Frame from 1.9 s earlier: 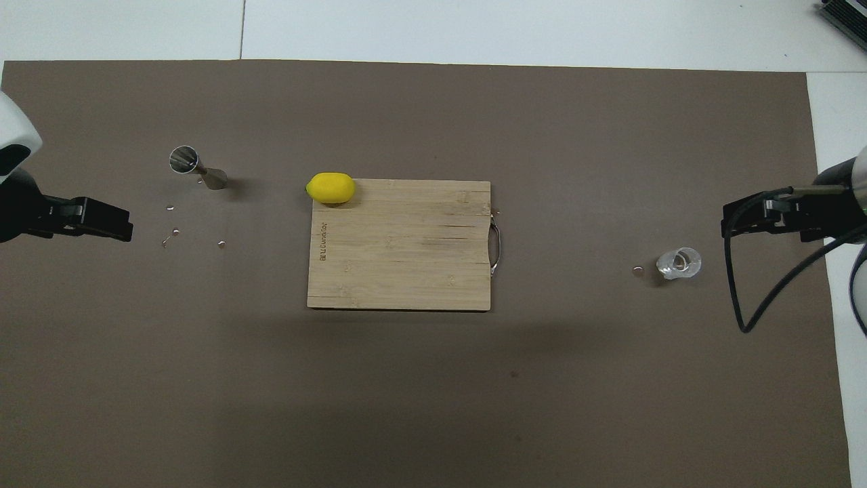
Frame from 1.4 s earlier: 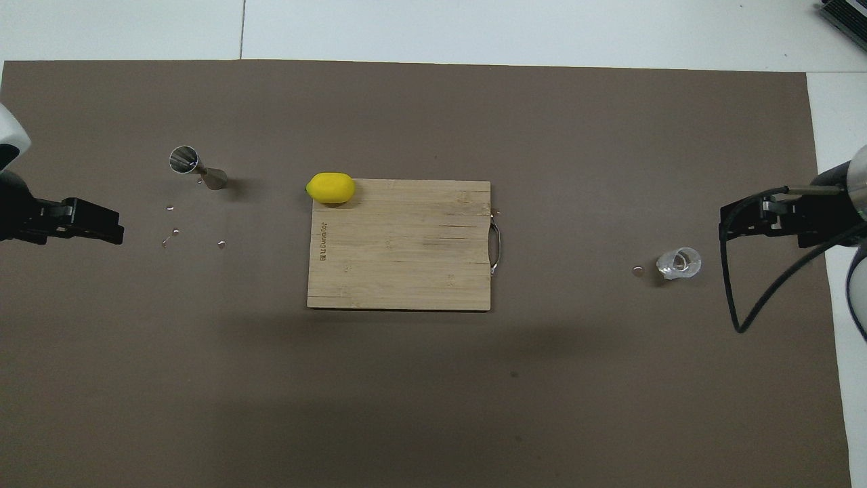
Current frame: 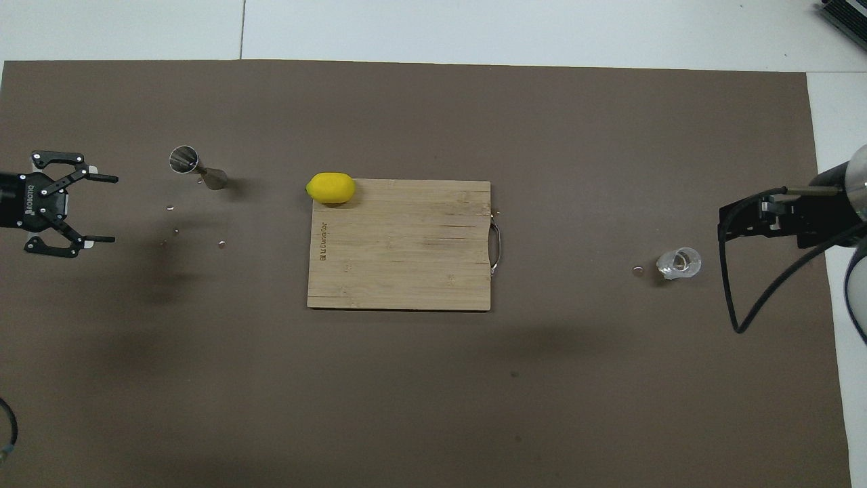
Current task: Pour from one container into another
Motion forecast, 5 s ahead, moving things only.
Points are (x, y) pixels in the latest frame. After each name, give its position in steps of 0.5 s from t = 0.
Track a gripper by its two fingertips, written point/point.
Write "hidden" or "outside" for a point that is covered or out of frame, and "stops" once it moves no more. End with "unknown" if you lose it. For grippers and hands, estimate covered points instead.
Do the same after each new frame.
metal jigger: (196, 167) (196, 167) (196, 167) (196, 167) (196, 167) (196, 167) (196, 167) (196, 166) (210, 150) (269, 136) (361, 147)
robot's left gripper: (114, 179)/(112, 235) (135, 173)/(152, 217) (150, 163)/(170, 203) (155, 147)/(178, 186) (160, 138)/(184, 176) (165, 136)/(190, 174) (173, 139)/(192, 169) (176, 140)/(192, 166) (182, 136)/(195, 157) (244, 102)/(255, 129) (371, 116)/(380, 144)

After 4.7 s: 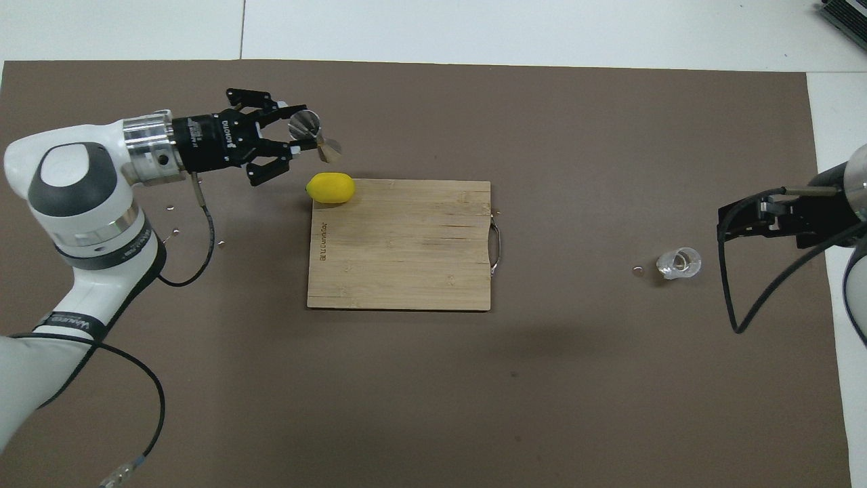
metal jigger: (316, 137) (403, 157) (450, 174) (455, 186) (457, 196) (457, 206) stops
robot's left gripper: (304, 109)/(312, 137) (416, 127)/(427, 154) (449, 155)/(461, 180) (456, 168)/(468, 193) (458, 176)/(470, 200) (445, 168)/(465, 208) (443, 157)/(464, 206) (394, 146)/(407, 204) (298, 120)/(300, 181) (220, 108)/(203, 165) (169, 153)/(121, 190)
robot's right gripper: (798, 239)/(723, 233) (798, 239)/(723, 233) (799, 239)/(724, 233) (802, 243)/(727, 236) (804, 249)/(729, 230) (792, 255)/(738, 205) (776, 253)/(756, 191) (750, 260)/(743, 206) (729, 279)/(726, 230) (701, 284)/(698, 237) (686, 290)/(684, 243)

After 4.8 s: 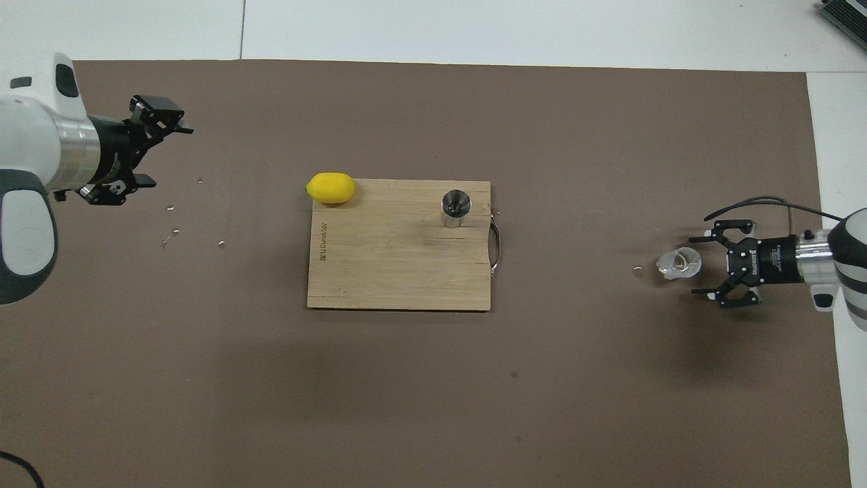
small clear glass: (679, 263) (679, 263) (679, 263) (679, 263) (678, 251) (635, 216) (582, 185) (539, 175) (516, 170) (499, 172) (487, 176)
robot's left gripper: (179, 131)/(144, 179) (156, 200)/(94, 212) (105, 225)/(29, 229) (103, 231)/(26, 233) (111, 229)/(35, 231) (107, 229)/(31, 232) stops
robot's right gripper: (691, 288)/(689, 242) (683, 291)/(681, 245) (675, 287)/(674, 241) (665, 279)/(664, 246) (668, 266)/(668, 241) (618, 229)/(620, 203) (564, 201)/(569, 174) (531, 193)/(536, 166) (506, 190)/(511, 163) (495, 193)/(501, 165) (489, 194)/(495, 166)

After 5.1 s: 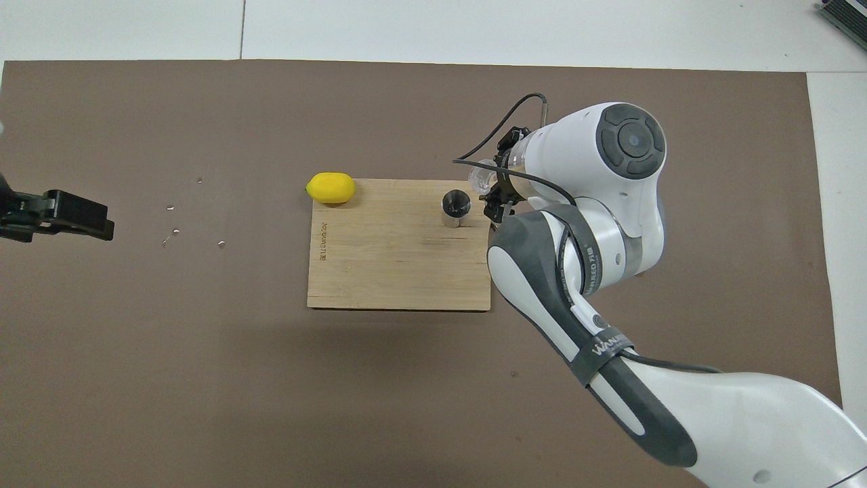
small clear glass: (484, 178) (484, 179) (477, 182) (472, 186) hidden hidden hidden (471, 191) (477, 188) (502, 180) (556, 185)
robot's right gripper: (486, 196)/(492, 168) (487, 196)/(490, 168) (485, 197)/(487, 169) (483, 199)/(482, 170) (488, 199)/(484, 171) (487, 202)/(483, 174) (488, 203)/(484, 174) (483, 205)/(482, 177) (485, 203)/(487, 175) (500, 201)/(505, 173) (546, 205)/(550, 179)

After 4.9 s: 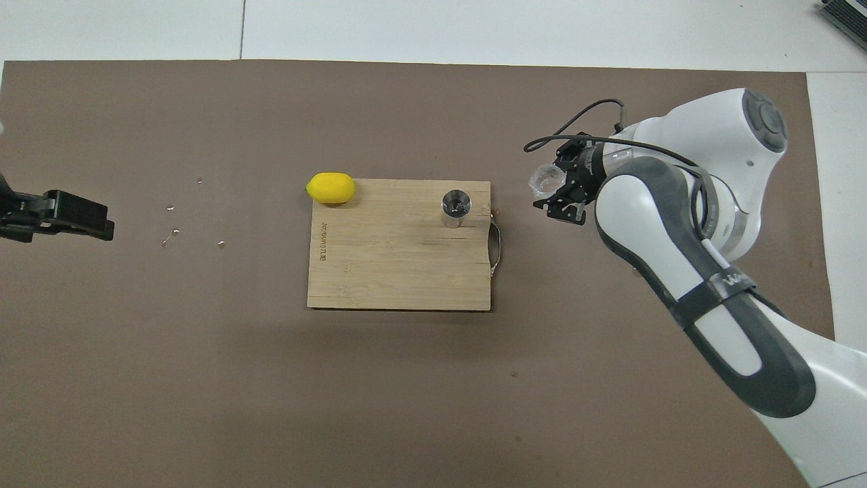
small clear glass: (547, 182) (622, 212) (677, 246) (680, 259) stops
robot's right gripper: (539, 203)/(543, 177) (607, 229)/(610, 203) (661, 260)/(661, 234) (665, 271)/(664, 247) (681, 273)/(680, 226) (726, 281)/(714, 229) (713, 282)/(669, 250) (723, 249)/(665, 234) (780, 226)/(711, 210) (796, 238)/(724, 222) (791, 241)/(720, 228)

